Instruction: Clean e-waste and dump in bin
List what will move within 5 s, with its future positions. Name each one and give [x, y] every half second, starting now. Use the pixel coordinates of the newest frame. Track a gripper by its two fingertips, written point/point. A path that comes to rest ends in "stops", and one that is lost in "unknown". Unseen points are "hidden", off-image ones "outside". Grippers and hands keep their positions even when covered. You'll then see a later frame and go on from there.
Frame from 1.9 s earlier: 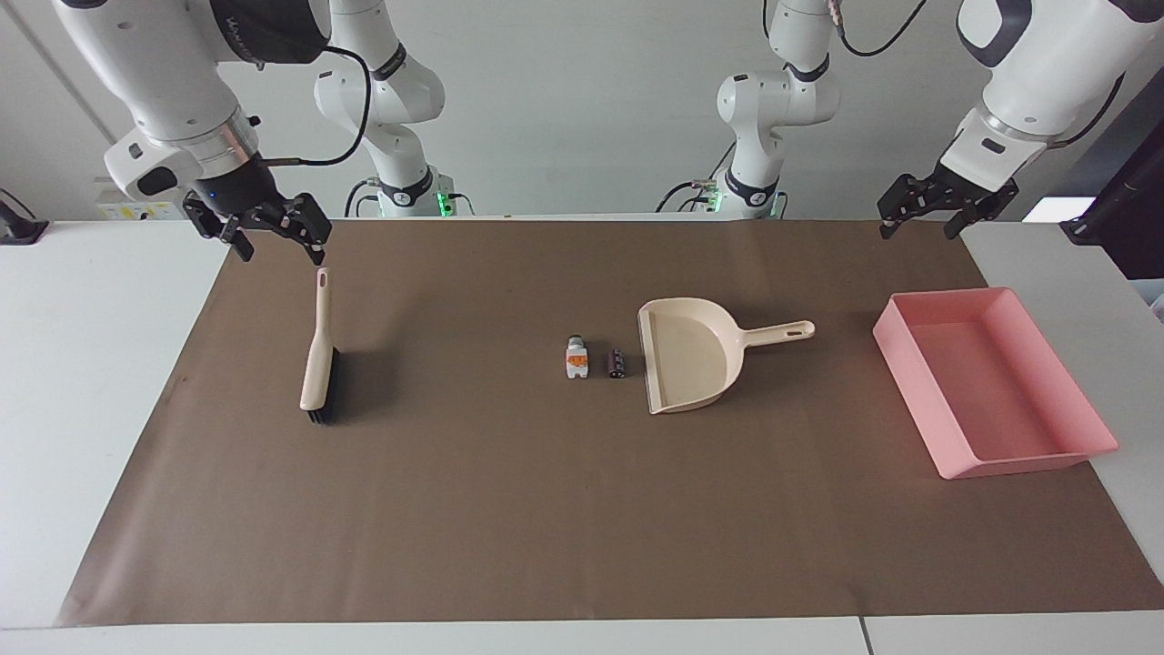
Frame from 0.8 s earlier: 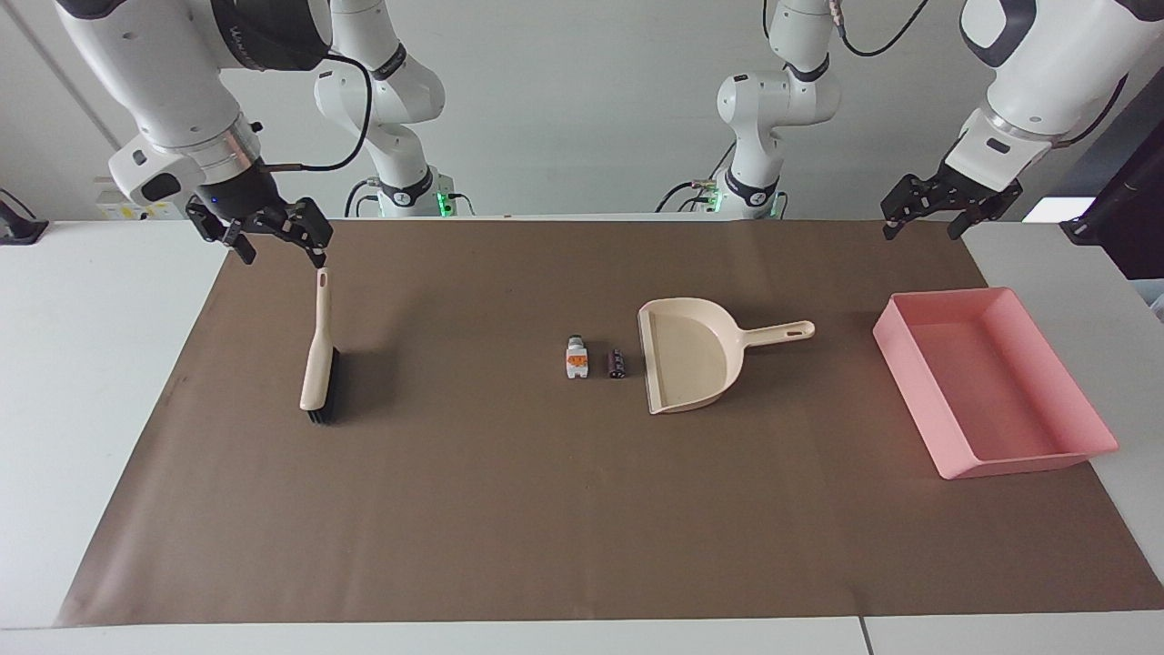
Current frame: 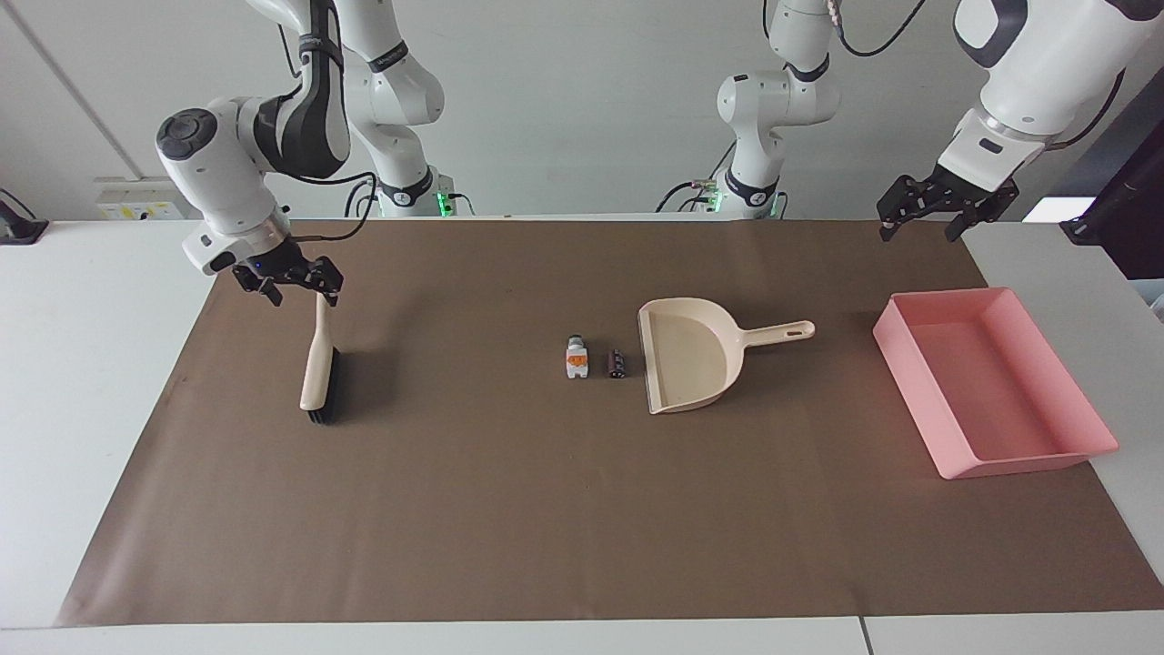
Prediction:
beige hand brush: [320, 360] [320, 360] [320, 360] [320, 360] [325, 360] [353, 347] [441, 331] [501, 337] [555, 339] [622, 330] [654, 320]
white and orange component: [577, 358] [577, 358] [577, 358] [577, 358] [577, 358] [577, 358] [577, 358] [577, 358] [590, 357] [654, 346] [690, 346]
small black component: [617, 364] [617, 364] [617, 364] [617, 364] [617, 364] [617, 364] [617, 364] [617, 364] [617, 364] [660, 368] [698, 379]
robot's left gripper: [889, 235]/[950, 235] [854, 252]/[911, 277] [808, 297]/[844, 333] [771, 309]/[792, 346] [761, 316]/[776, 351] [750, 323]/[763, 353] [755, 332]/[761, 345] [764, 330]/[769, 344] [750, 337]/[753, 351] stops
robot's right gripper: [281, 303]/[332, 303] [293, 312]/[342, 308] [299, 312]/[345, 308] [307, 313]/[340, 310] [326, 313]/[339, 313] [346, 295]/[360, 295] [439, 274]/[453, 274] [496, 292]/[509, 292] [549, 295]/[562, 295] [612, 276]/[625, 274] [653, 273]/[665, 270]

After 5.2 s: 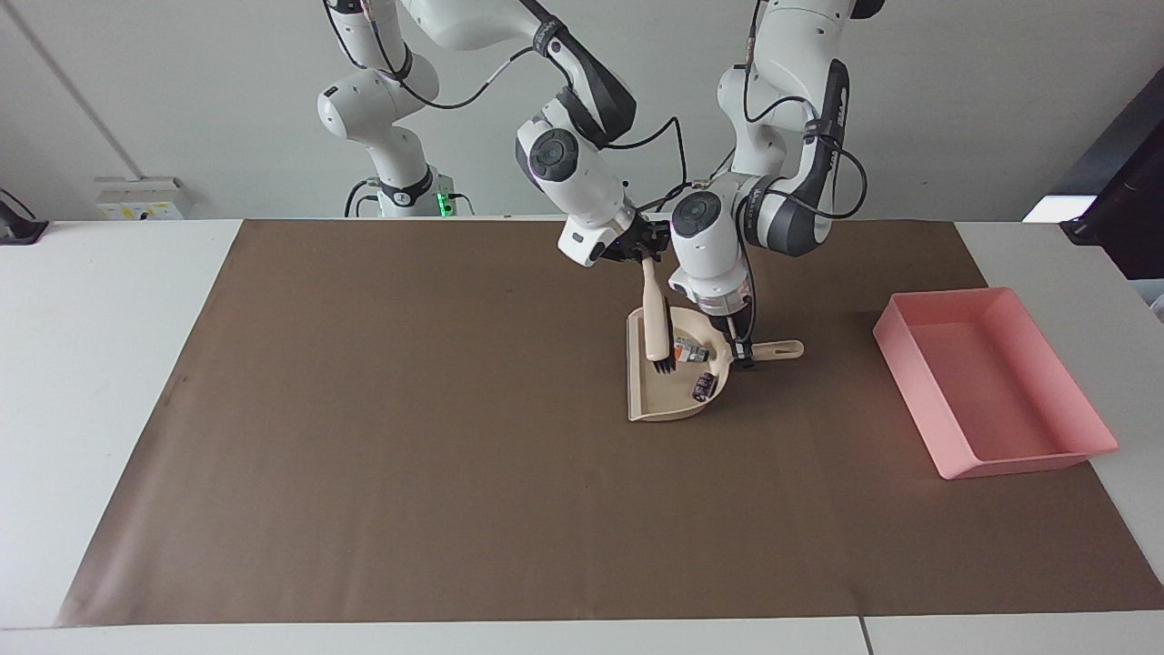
beige hand brush: [657, 317] [585, 301] [418, 322] [323, 352] [320, 360] stops
beige dustpan: [684, 362] [699, 363] [769, 350] [872, 337] [973, 328] [1040, 326] [1080, 341] [1075, 345] [1082, 340] [1050, 337] [941, 342]
white and orange component: [687, 353] [698, 352] [767, 336] [868, 321] [966, 311] [1030, 305] [1052, 324] [954, 364] [952, 376] stops
small black component: [704, 386] [719, 389] [792, 379] [902, 364] [1010, 351] [1075, 341] [1080, 349] hidden hidden hidden hidden
robot's left gripper: [745, 352]/[748, 365] [761, 355]/[764, 368] [829, 343]/[834, 358] [943, 321]/[953, 337] [1045, 302]/[1060, 317] [1119, 285]/[1135, 299] [1162, 282]/outside [1159, 276]/outside outside [1147, 259]/outside [1010, 300]/[1024, 315]
robot's right gripper: [644, 262]/[656, 259] [578, 246]/[592, 244] [414, 259]/[429, 260] [324, 297]/[338, 297] [326, 308]/[339, 308] [324, 317]/[337, 316] [319, 317]/[340, 315] [274, 318]/[329, 314] [234, 293]/[295, 298] [207, 251]/[269, 263] [226, 254]/[289, 265]

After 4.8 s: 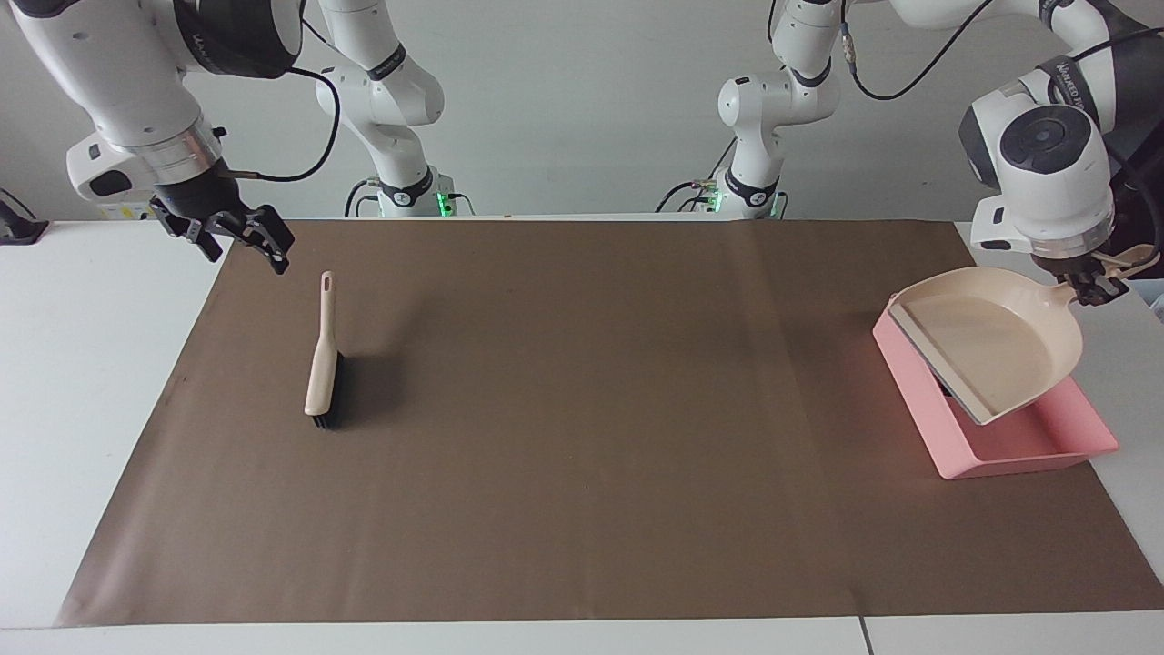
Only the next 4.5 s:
beige dustpan: [995, 338] [831, 348] [745, 365] [730, 373] stops
robot's left gripper: [1073, 284]/[1090, 298] [901, 325]/[908, 341] [810, 349]/[813, 364] [792, 362]/[796, 377] [803, 358]/[811, 381] [854, 320]/[893, 355] [865, 313]/[920, 330] [895, 299]/[953, 304] [907, 278]/[966, 278] [906, 261]/[963, 256]
robot's right gripper: [218, 257]/[280, 268] [231, 252]/[294, 263] [238, 251]/[302, 261] [238, 249]/[303, 258] [235, 247]/[300, 256] stops

